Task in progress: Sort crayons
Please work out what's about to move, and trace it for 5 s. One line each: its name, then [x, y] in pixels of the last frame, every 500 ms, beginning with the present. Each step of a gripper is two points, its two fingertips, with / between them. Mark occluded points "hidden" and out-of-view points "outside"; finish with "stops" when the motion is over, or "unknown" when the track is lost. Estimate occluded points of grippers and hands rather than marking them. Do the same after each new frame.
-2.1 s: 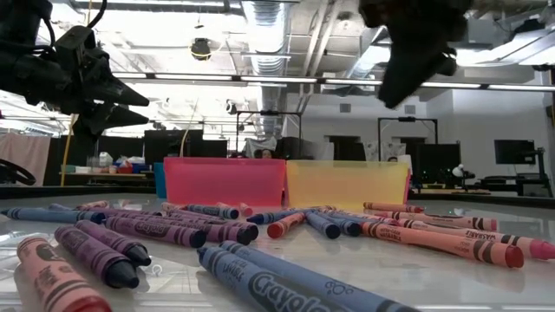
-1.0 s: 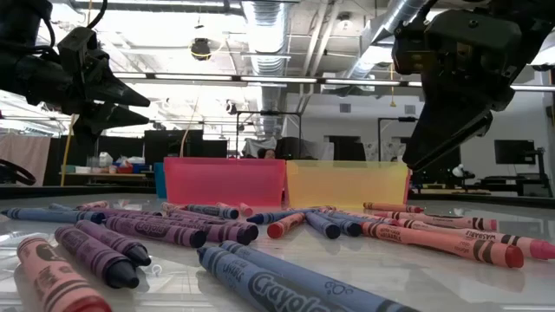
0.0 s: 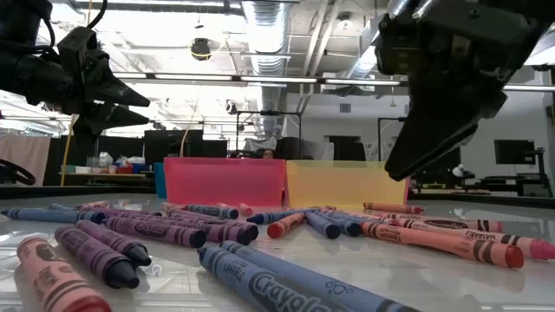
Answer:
pink crayon: [446, 222] [448, 223] [448, 223] [425, 198] [374, 137] [345, 130] [339, 151] hidden hidden hidden hidden
robot's right gripper: [392, 180]/[395, 185] [414, 247]/[415, 245] [435, 268]/[436, 267] [411, 232]/[411, 232] [352, 128]/[352, 128] [329, 129]/[329, 129] [325, 176]/[325, 176] [328, 190]/[330, 190] [322, 164]/[325, 164] [364, 120]/[368, 123] [405, 142]/[409, 144]

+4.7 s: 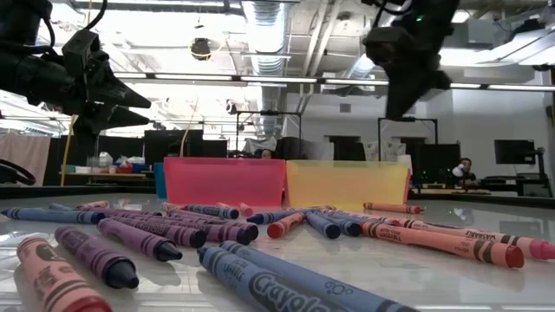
red crayon: [394, 208] [394, 208] [394, 208] [380, 208] [364, 208] [352, 208] [349, 208] [354, 209] [356, 208] [315, 164] hidden
robot's right gripper: [393, 127]/[397, 129] [405, 174]/[413, 174] [392, 190]/[408, 186] [404, 218]/[419, 214] [369, 208]/[386, 209] [346, 195]/[364, 197] [337, 206]/[355, 209] [343, 219]/[357, 220] [350, 219]/[351, 219] [312, 172]/[312, 172] [259, 127]/[259, 127]

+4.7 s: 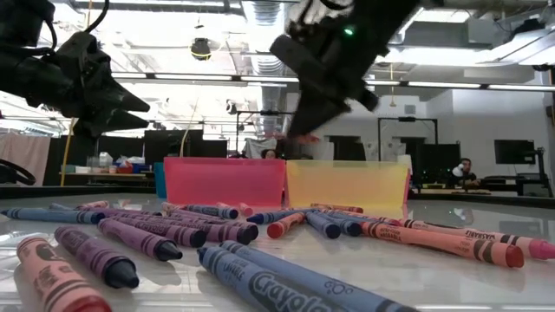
red crayon: [92, 206] [92, 206] [92, 206] [92, 206] [92, 206] [92, 206] [92, 206] [92, 206] [92, 206] [91, 206] [142, 146]
robot's left gripper: [146, 124]/[146, 111] [145, 119]/[142, 105] [144, 124]/[143, 111] [143, 124]/[141, 110] [126, 102]/[111, 84] [128, 109]/[104, 101] [126, 163]/[94, 167] [112, 208]/[75, 216] [91, 216]/[74, 218] [97, 212]/[96, 212] [149, 135]/[149, 135]
robot's right gripper: [286, 137]/[286, 137] [242, 143]/[243, 143] [242, 159]/[247, 160] [241, 122]/[247, 125] [270, 109]/[275, 113] [276, 109]/[280, 113] [276, 109]/[280, 113] [276, 109]/[281, 114] [275, 108]/[280, 113] [269, 100]/[274, 105] [257, 74]/[262, 78]

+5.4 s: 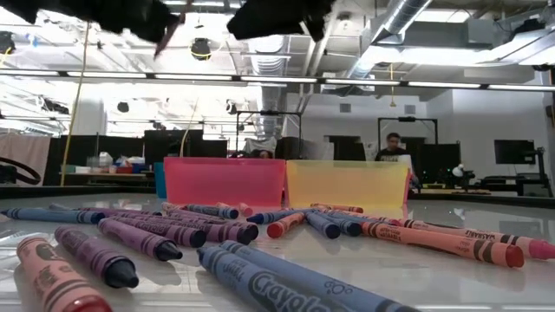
red crayon: [172, 29] [174, 16] [178, 21] [179, 17] [180, 13] [181, 7] [190, 16] [195, 10] [196, 10] [205, 24] [228, 86]
robot's left gripper: [182, 13]/[182, 13] [187, 3]/[187, 2] [191, 8]/[191, 8] [193, 1]/[192, 1] outside outside [204, 2]/[204, 2] outside outside [210, 24]/[208, 21] [194, 92]/[194, 91]
robot's right gripper: [229, 31]/[234, 36] [219, 13]/[225, 19] outside/[224, 8] outside outside outside outside outside outside outside [239, 89]/[239, 89]

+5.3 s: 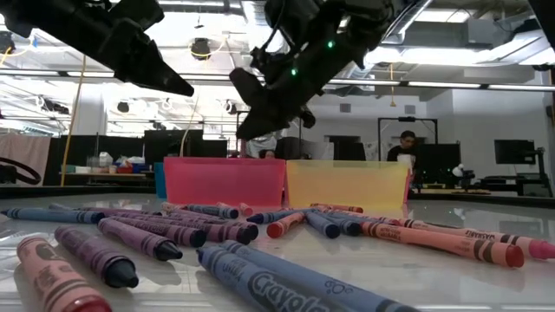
blue crayon: [64, 210] [64, 210] [64, 210] [64, 210] [64, 210] [63, 210] [61, 209] [120, 121] [165, 35] [165, 3] hidden
robot's left gripper: [193, 93]/[193, 93] [179, 109]/[173, 107] [79, 121]/[52, 112] [77, 150]/[48, 150] [70, 193]/[37, 196] [52, 223]/[20, 223] [37, 220]/[36, 220] [118, 146]/[117, 146] outside outside [200, 24]/[200, 24]
robot's right gripper: [240, 140]/[241, 140] [238, 140]/[249, 142] [235, 119]/[247, 124] [233, 118]/[245, 123] [233, 118]/[245, 123] [231, 117]/[242, 122] [231, 110]/[243, 116] [245, 31]/[255, 41] outside/[241, 10] [229, 24]/[239, 31] [233, 37]/[243, 45]

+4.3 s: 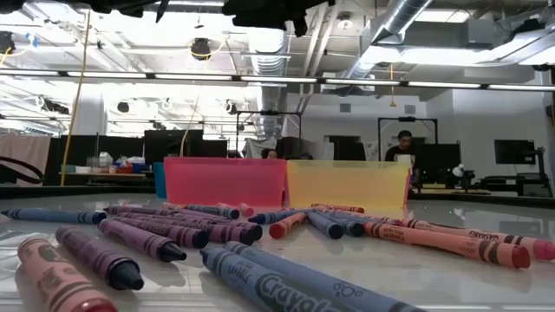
robot's left gripper: outside [193, 13]/[193, 13] [209, 32]/[209, 32] [209, 42]/[209, 42] [193, 106]/[193, 106] [203, 150]/[202, 150] [211, 172]/[201, 173] [205, 191]/[193, 193] [195, 210]/[188, 211] [204, 200]/[204, 200] [225, 161]/[225, 161]
robot's right gripper: [226, 16]/[235, 25] [237, 40]/[247, 46] [219, 37]/[231, 48] [212, 30]/[224, 42] [232, 44]/[247, 49] [241, 51]/[254, 54] [267, 40]/[277, 43] [289, 12]/[299, 20] [289, 12]/[299, 20] [288, 10]/[298, 19] [290, 4]/[299, 14]

